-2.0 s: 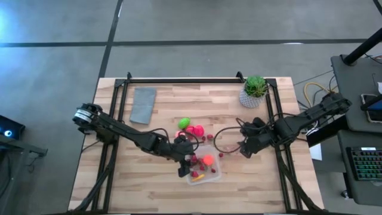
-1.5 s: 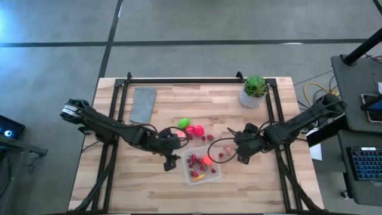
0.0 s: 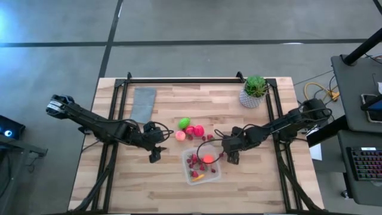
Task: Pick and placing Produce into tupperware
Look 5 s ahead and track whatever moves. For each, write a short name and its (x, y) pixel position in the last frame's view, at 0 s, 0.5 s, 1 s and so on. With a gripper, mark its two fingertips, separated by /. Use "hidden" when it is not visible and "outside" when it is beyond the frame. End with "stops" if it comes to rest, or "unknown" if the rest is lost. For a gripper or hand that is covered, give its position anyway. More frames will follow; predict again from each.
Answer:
robot's left gripper: (165, 139)/(167, 148) (165, 139)/(167, 148) (165, 139)/(167, 148) (165, 138)/(167, 146) (165, 137)/(167, 146) (169, 135)/(171, 143) (176, 131)/(178, 139) (181, 132)/(182, 140) (181, 131)/(183, 139) (174, 128)/(177, 135) (176, 126)/(179, 134)
robot's right gripper: (228, 152)/(229, 144) (227, 151)/(229, 144) (226, 150)/(227, 146) (212, 152)/(213, 148) (202, 164)/(203, 157) (209, 142)/(214, 131) (217, 132)/(227, 121) (223, 130)/(232, 119) (225, 131)/(234, 119) stops

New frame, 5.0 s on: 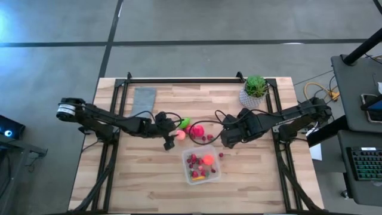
robot's left gripper: (176, 126)/(179, 134) (176, 111)/(181, 119) (178, 118)/(182, 128) (178, 129)/(181, 138) (179, 130)/(181, 139) (180, 131)/(182, 139) (182, 131)/(184, 140) (183, 133)/(185, 141) (176, 133)/(180, 142) (178, 129)/(182, 140) (181, 129)/(185, 139)

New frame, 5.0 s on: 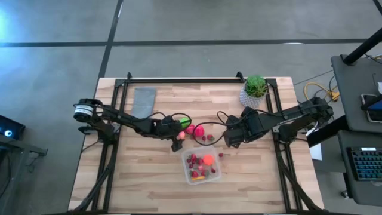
pink peach: (180, 135) (180, 135) (181, 136) (183, 141) (192, 156) (195, 163) stops
robot's left gripper: (181, 129)/(185, 139) (181, 130)/(183, 139) (182, 131)/(184, 139) (185, 137)/(185, 146) (194, 152)/(194, 161) (196, 158)/(198, 168) (199, 156)/(201, 168) (175, 145)/(178, 158) (169, 144)/(172, 157) stops
robot's right gripper: (232, 131)/(240, 118) (233, 131)/(241, 119) (233, 131)/(240, 119) (233, 130)/(241, 118) (238, 122)/(248, 111) (242, 130)/(250, 117) (239, 142)/(244, 128) (230, 155)/(232, 142) (225, 160)/(225, 147) (222, 163)/(222, 150) (222, 160)/(222, 150)

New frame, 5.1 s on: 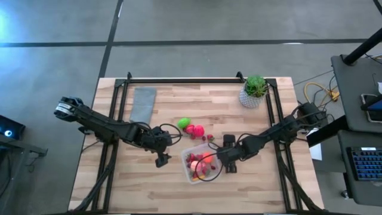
robot's left gripper: (169, 144)/(172, 157) (169, 144)/(172, 156) (169, 144)/(172, 156) (169, 143)/(172, 156) (169, 142)/(172, 155) (169, 142)/(173, 155) (172, 134)/(174, 146) (175, 117)/(174, 130) (182, 113)/(182, 124) (182, 115)/(182, 126) (183, 116)/(183, 127)
robot's right gripper: (222, 160)/(222, 151) (221, 159)/(221, 151) (221, 158)/(221, 153) (222, 155)/(222, 151) (210, 161)/(210, 157) (208, 151)/(211, 142) (213, 139)/(218, 132) (216, 136)/(221, 130) (219, 126)/(224, 119) stops

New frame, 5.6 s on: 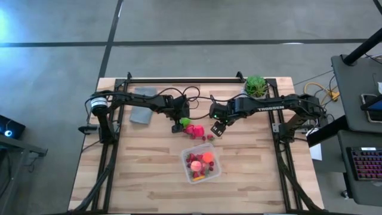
robot's left gripper: (183, 115)/(184, 126) (183, 115)/(183, 126) (183, 115)/(183, 125) (183, 115)/(183, 122) (182, 113)/(183, 122) (184, 106)/(185, 116) (190, 110)/(188, 120) (189, 111)/(187, 121) (189, 111)/(187, 121) (189, 111)/(187, 120) (189, 109)/(187, 117)

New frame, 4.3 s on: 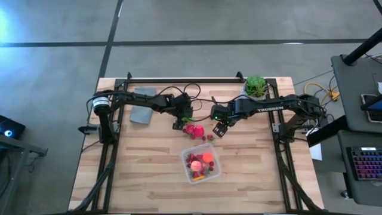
green lime: (187, 119) (186, 118) (188, 118) (191, 138) (193, 153) (195, 155) stops
robot's left gripper: (189, 111)/(187, 120) (188, 110)/(187, 118) (189, 108)/(190, 117) (192, 134)/(192, 144) (193, 152)/(196, 160) (192, 151)/(196, 158) (192, 152)/(196, 160) (177, 133)/(182, 142) (161, 111)/(167, 120) (157, 97)/(163, 105) (159, 97)/(165, 105)
robot's right gripper: (221, 127)/(226, 121) (221, 127)/(226, 120) (220, 126)/(226, 120) (228, 119)/(235, 114) (233, 121)/(240, 116) (236, 130)/(241, 124) (233, 133)/(238, 125) (226, 143)/(227, 134) (216, 138)/(217, 130) (208, 140)/(209, 133) (211, 141)/(212, 133)

